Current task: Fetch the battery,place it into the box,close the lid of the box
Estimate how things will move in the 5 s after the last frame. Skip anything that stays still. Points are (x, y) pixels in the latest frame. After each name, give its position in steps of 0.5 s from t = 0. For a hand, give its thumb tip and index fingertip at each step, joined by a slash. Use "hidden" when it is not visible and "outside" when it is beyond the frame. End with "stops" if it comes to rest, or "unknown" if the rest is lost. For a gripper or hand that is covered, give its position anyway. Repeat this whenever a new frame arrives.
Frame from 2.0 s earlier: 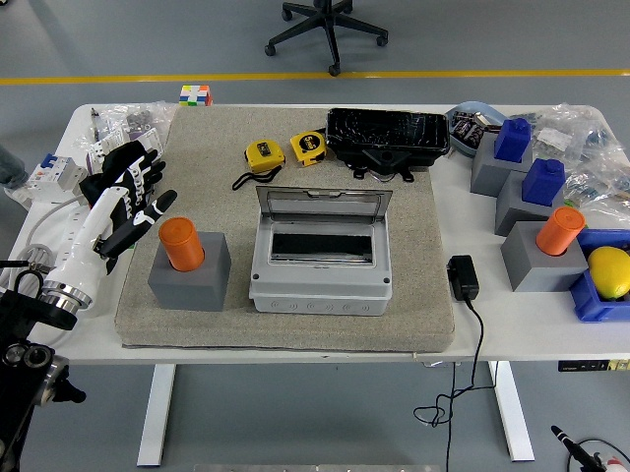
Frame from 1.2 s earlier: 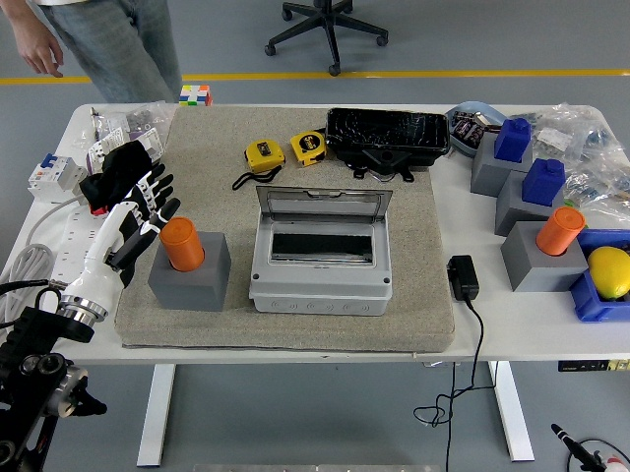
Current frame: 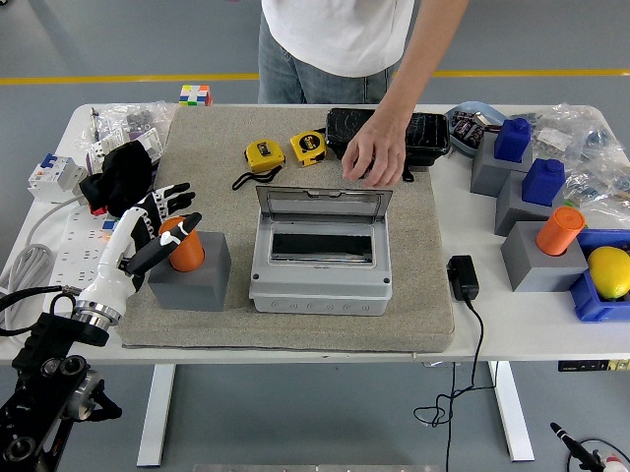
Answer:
orange cylindrical battery: (182, 245) (182, 245) (182, 245) (182, 245) (182, 245) (182, 245) (183, 246) (183, 248) (183, 249) (178, 249) (165, 245)
left robot hand: (199, 215)/(188, 186) (205, 223)/(193, 194) (220, 242)/(199, 199) (225, 243)/(203, 200) (231, 246)/(210, 205) (231, 246)/(209, 213) (233, 244)/(208, 222) (235, 243)/(209, 226) (236, 246)/(208, 232) (230, 244)/(201, 232) (215, 231)/(184, 225)
human hand on the right: (345, 175)/(353, 178) (317, 185)/(312, 206) stops

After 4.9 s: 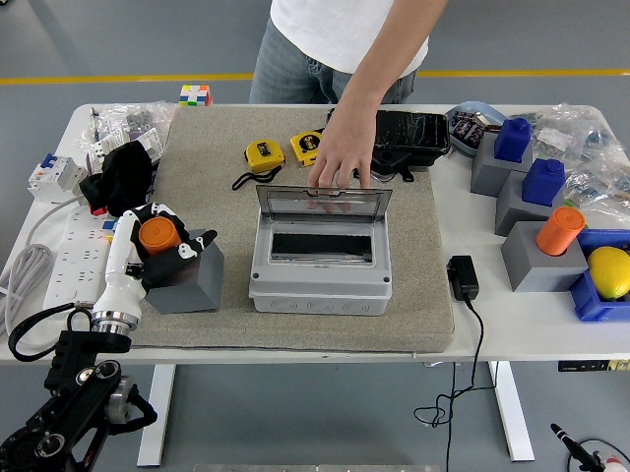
orange cylindrical battery: (165, 245) (162, 247) (162, 239) (181, 210) (240, 209) (276, 241) (301, 254) (309, 242) (316, 235) stops
left robot hand: (216, 233)/(184, 226) (211, 220)/(182, 222) (212, 211)/(182, 214) (242, 203)/(209, 196) (305, 225)/(274, 203) (334, 264)/(310, 232) (355, 282)/(334, 244) (362, 268)/(341, 232) (368, 260)/(347, 226) stops

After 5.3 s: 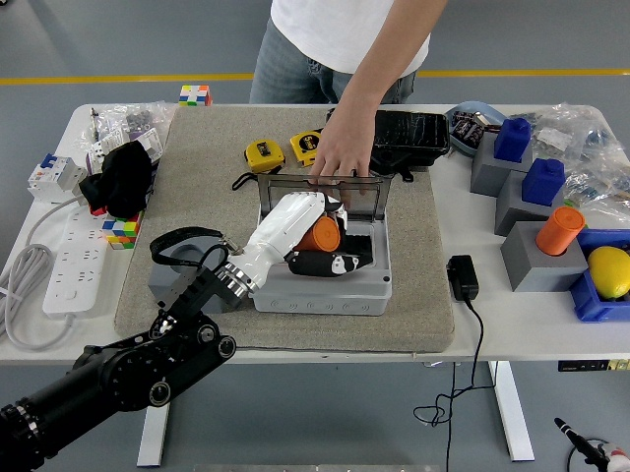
orange cylindrical battery: (316, 236) (318, 230) (320, 230) (319, 233) (324, 242) (332, 255) hidden hidden hidden hidden hidden
left robot hand: (370, 260)/(345, 227) (378, 251)/(349, 220) (380, 251)/(352, 220) (379, 255)/(351, 224) (379, 260)/(358, 223) (383, 263)/(377, 207) (391, 250)/(379, 172) (378, 216)/(367, 151) (354, 181)/(343, 130) (317, 162)/(292, 110) (313, 165)/(288, 142)

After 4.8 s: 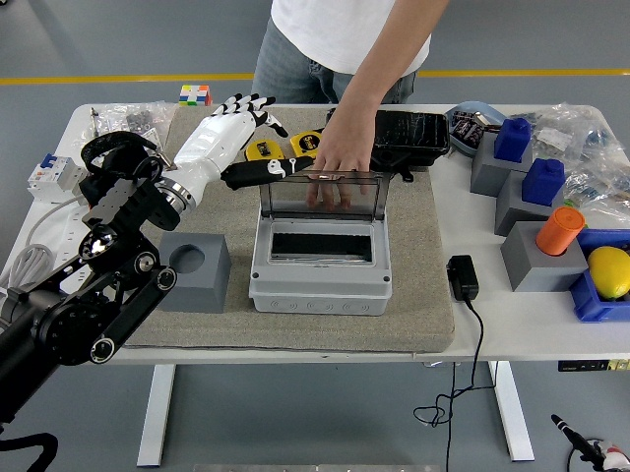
tinted transparent box lid: (324, 195) (324, 195) (324, 195) (324, 195) (324, 196) (324, 197) (323, 208) (323, 211) (323, 215) (322, 234) (322, 239)
left robot hand: (312, 160)/(286, 135) (315, 172)/(289, 153) (331, 192)/(308, 162) (327, 196)/(303, 168) (328, 203)/(303, 173) (325, 200)/(302, 168) (318, 230)/(296, 196) (317, 237)/(297, 198) (314, 246)/(296, 207) (308, 273)/(291, 228) (313, 234)/(297, 196)
right robot hand: (553, 417)/(576, 470) (555, 418)/(578, 470) (555, 419)/(578, 470) (564, 412)/(589, 470) (572, 412)/(598, 470) (576, 414)/(602, 470) (580, 417)/(606, 470) (585, 418)/(610, 470) stops

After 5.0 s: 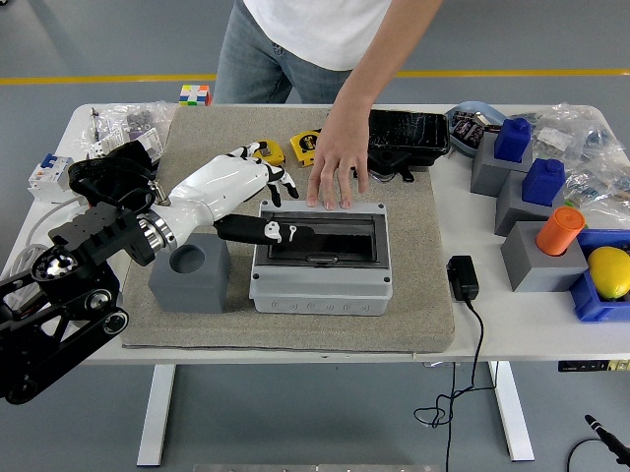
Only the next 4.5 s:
left robot hand: (313, 234)/(297, 196) (260, 103)/(261, 79) (184, 82)/(223, 78) (109, 64)/(160, 62) (63, 105)/(85, 71) (153, 140)/(146, 107) (221, 193)/(217, 168) (226, 230)/(243, 212) (243, 242)/(265, 228) (278, 244)/(301, 232)
right robot hand: (587, 417)/(611, 470) (568, 420)/(593, 470) (564, 412)/(589, 470) (563, 414)/(588, 470) (565, 414)/(589, 470) (565, 413)/(590, 470) (569, 409)/(595, 470) (574, 408)/(600, 470) stops
human hand on the right: (316, 185)/(312, 206) (167, 83)/(183, 102) outside outside outside outside outside outside outside outside

